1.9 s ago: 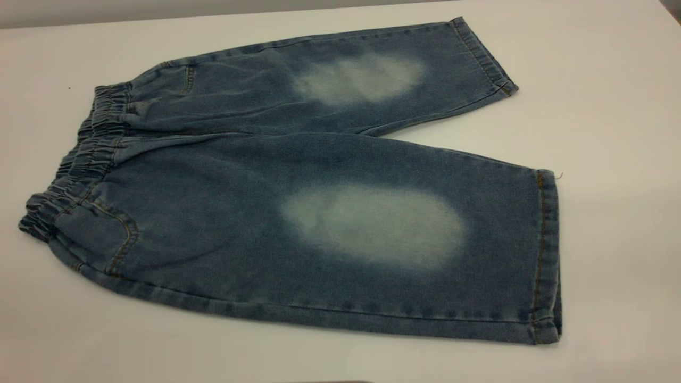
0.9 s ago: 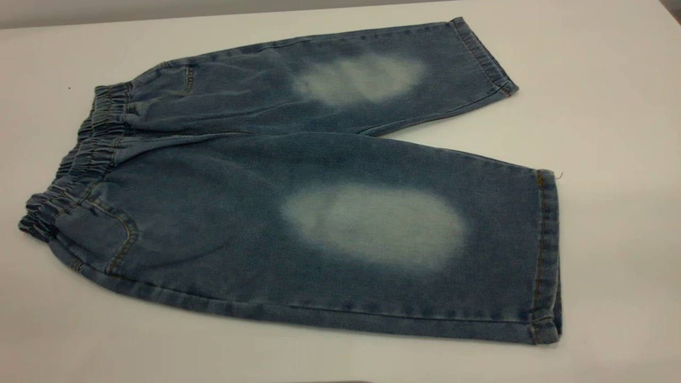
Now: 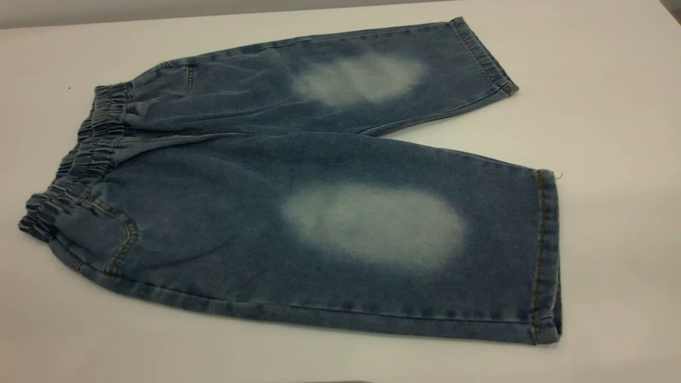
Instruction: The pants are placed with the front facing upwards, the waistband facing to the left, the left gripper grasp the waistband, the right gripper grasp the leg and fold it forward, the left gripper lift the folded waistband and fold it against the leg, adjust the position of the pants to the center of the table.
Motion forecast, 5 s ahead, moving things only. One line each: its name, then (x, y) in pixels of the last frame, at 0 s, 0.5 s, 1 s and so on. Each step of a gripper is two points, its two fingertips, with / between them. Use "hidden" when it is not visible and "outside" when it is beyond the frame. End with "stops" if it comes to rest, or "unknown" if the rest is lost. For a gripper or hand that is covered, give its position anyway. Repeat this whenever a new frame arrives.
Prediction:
robot's left gripper: outside outside outside outside outside outside outside outside outside/(46, 186) (13, 215)/(61, 202) (22, 235)/(70, 222)
robot's right gripper: outside outside outside outside (630, 80)/(675, 98) (512, 148)/(564, 151) (565, 171)/(619, 161) (587, 176)/(642, 164) (578, 170)/(634, 159) (573, 164)/(628, 154) (571, 162)/(626, 152)

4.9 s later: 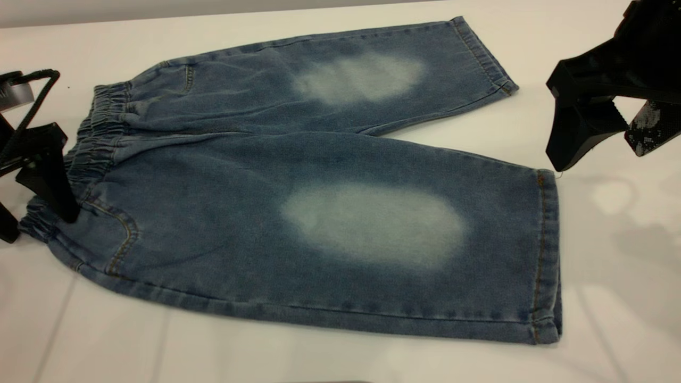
blue denim pants: (300, 187) (298, 187) (298, 188) (301, 187) (304, 187) (305, 187) (303, 184) (302, 179) (301, 173) (296, 167) (284, 159)
robot's left gripper: (22, 236)/(69, 223) (28, 228)/(67, 217) (47, 229)/(61, 225) (61, 181)/(67, 178) (70, 161)/(77, 158) (79, 160)/(86, 158) (79, 160)/(86, 158) (79, 160)/(86, 158) (79, 160)/(86, 158) (67, 134)/(74, 132) (28, 141)/(35, 138)
robot's right gripper: (571, 162)/(626, 152) (571, 161)/(626, 152) (570, 162)/(626, 152) (581, 200)/(638, 191) (526, 294)/(577, 292) (509, 348)/(560, 351) (470, 331)/(514, 338) (472, 307)/(498, 314) (487, 302)/(490, 303) (493, 251)/(496, 251) (571, 277)/(574, 276)

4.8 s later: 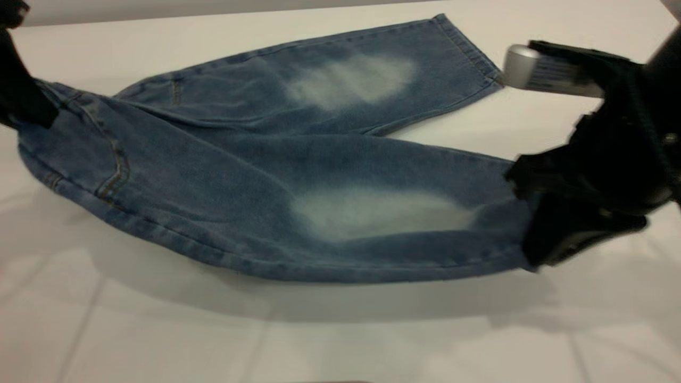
blue denim pants: (292, 164) (267, 149) (243, 134) (230, 108) (204, 102) (212, 118) (203, 128) (190, 136) stops
robot's left gripper: (40, 130)/(48, 127) outside/(5, 126) (5, 76)/(12, 71) (27, 46)/(31, 37) outside/(0, 82) (15, 161)/(16, 152) outside outside outside outside/(2, 129) outside
robot's right gripper: (539, 262)/(541, 262) (600, 250)/(603, 250) (500, 112)/(503, 112) (445, 21)/(448, 21) (457, 24)/(460, 24) (438, 49)/(440, 50) (419, 50)/(422, 51) (403, 41)/(432, 48) (402, 47)/(434, 55) (404, 61)/(437, 68) (390, 74)/(424, 81)

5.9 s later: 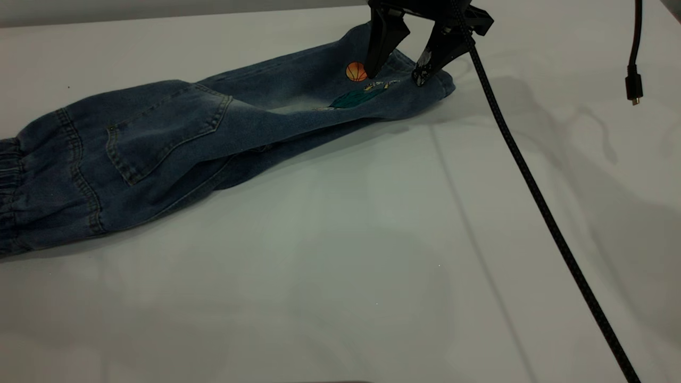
blue denim pants: (194, 136) (194, 136) (194, 136) (195, 135) (197, 132) (197, 129) (201, 119) (215, 117) (192, 128) (185, 125) (183, 120)
robot's left gripper: outside outside outside outside/(20, 234) outside/(11, 243) (2, 254)/(4, 251) outside outside outside outside outside
robot's right gripper: (377, 75)/(410, 82) (377, 75)/(410, 81) (377, 74)/(410, 80) (377, 73)/(409, 78) (377, 73)/(409, 78) (354, 67)/(386, 76) (235, 89)/(271, 94) (186, 129)/(225, 129) (140, 179)/(181, 174) (238, 110)/(272, 103) (241, 153)/(274, 146)

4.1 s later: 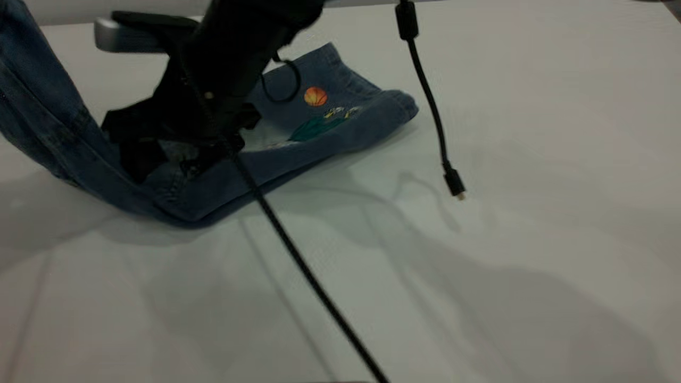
blue denim pants: (186, 130) (185, 124) (183, 119) (213, 119) (238, 122) (253, 126) (253, 126) (253, 126) (260, 126) (283, 129) (281, 129)
robot's left gripper: outside outside outside outside (299, 15)/(301, 13) outside outside outside outside stops
robot's right gripper: (133, 179)/(174, 173) (255, 120)/(287, 112) (243, 150)/(277, 143) (333, 30)/(365, 24) outside outside outside (245, 111)/(277, 86) (294, 160)/(328, 142) (307, 149)/(346, 144) (299, 145)/(339, 139)

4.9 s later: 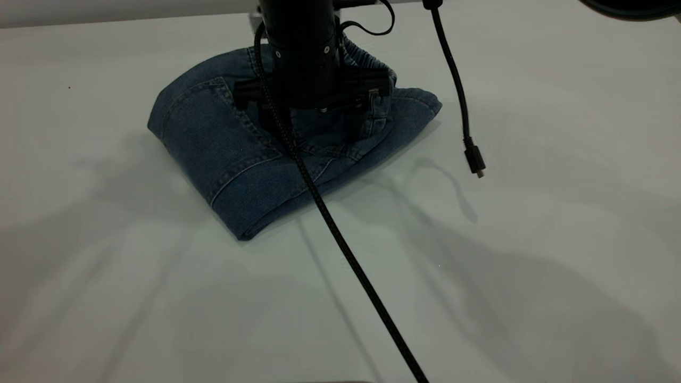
blue denim pants: (281, 129) (281, 128) (282, 128) (283, 128) (293, 127) (300, 129) stops
robot's right gripper: (302, 153)/(341, 149) (258, 85)/(297, 72) (297, 149)/(327, 128) (293, 155)/(327, 141) (290, 146)/(327, 148) (287, 145)/(318, 159) (251, 71)/(288, 83) outside outside outside outside

